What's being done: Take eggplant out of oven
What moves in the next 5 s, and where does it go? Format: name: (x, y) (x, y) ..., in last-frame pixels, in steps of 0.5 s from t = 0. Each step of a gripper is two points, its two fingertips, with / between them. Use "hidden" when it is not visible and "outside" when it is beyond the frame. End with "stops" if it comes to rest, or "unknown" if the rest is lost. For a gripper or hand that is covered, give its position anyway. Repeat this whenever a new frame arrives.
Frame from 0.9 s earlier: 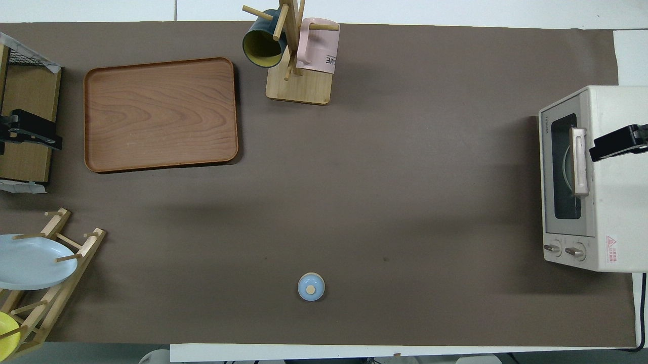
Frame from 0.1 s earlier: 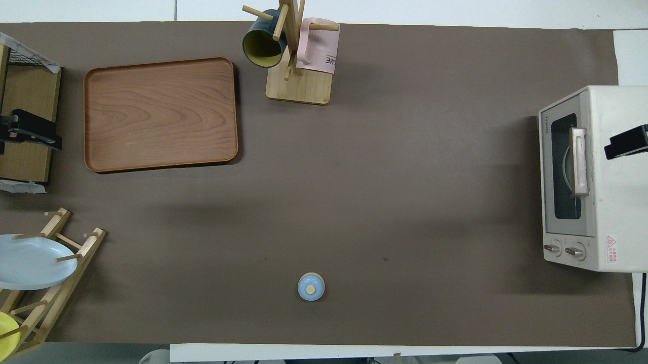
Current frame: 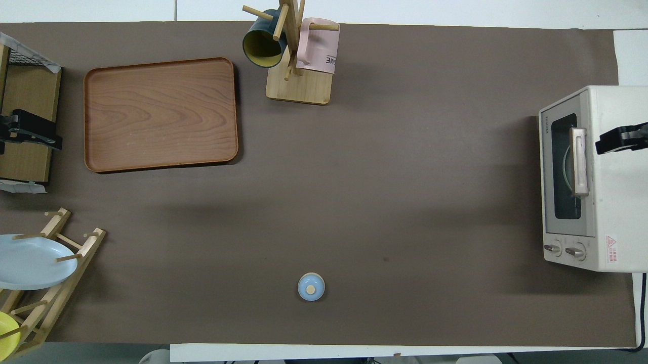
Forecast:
toaster oven door: (567, 165) (567, 165) (566, 165) (528, 168) (517, 170) (511, 172) stops
pale green plate: (593, 168) (593, 168) (593, 168) hidden hidden hidden hidden hidden (327, 174) (318, 178) (310, 183)
dark purple eggplant: hidden hidden hidden hidden hidden hidden hidden hidden (358, 184) (349, 186) (340, 188)
robot's left gripper: (55, 143)/outside (55, 143)/outside (55, 143)/outside (55, 143)/outside (55, 143)/outside (55, 143)/outside (55, 143)/outside (55, 143)/outside (38, 146)/outside (0, 151)/outside (98, 174)/(53, 196)
robot's right gripper: (629, 146)/(598, 149) (595, 167)/(595, 167) (579, 168)/(579, 168) (496, 154)/(496, 154) (466, 143)/(461, 143) (529, 164)/(506, 160) (530, 172)/(509, 171) (512, 163)/(511, 163) (358, 155)/(357, 155) (277, 170)/(266, 167) (440, 117)/(421, 114)

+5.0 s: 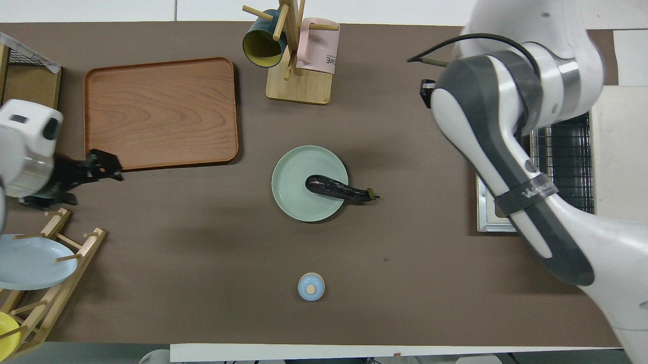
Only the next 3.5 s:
toaster oven door: (511, 172) (511, 172) (513, 171) (552, 166) (567, 165) stops
dark purple eggplant: (340, 188) (340, 188) (340, 189) (323, 188) (234, 161) (169, 135) (177, 129) (191, 131)
robot's left gripper: (118, 176)/(75, 198) (287, 174)/(265, 207) (334, 167)/(323, 200) (326, 185)/(318, 199) (226, 138)/(212, 149) (164, 114)/(147, 116) (132, 118)/(90, 123) (46, 160)/outside
robot's right gripper: (451, 118)/(436, 115) (458, 166)/(456, 166) (476, 164)/(475, 164) (583, 153)/(581, 154) (644, 146)/(604, 148) outside/(608, 149) outside/(595, 148) outside/(603, 148)

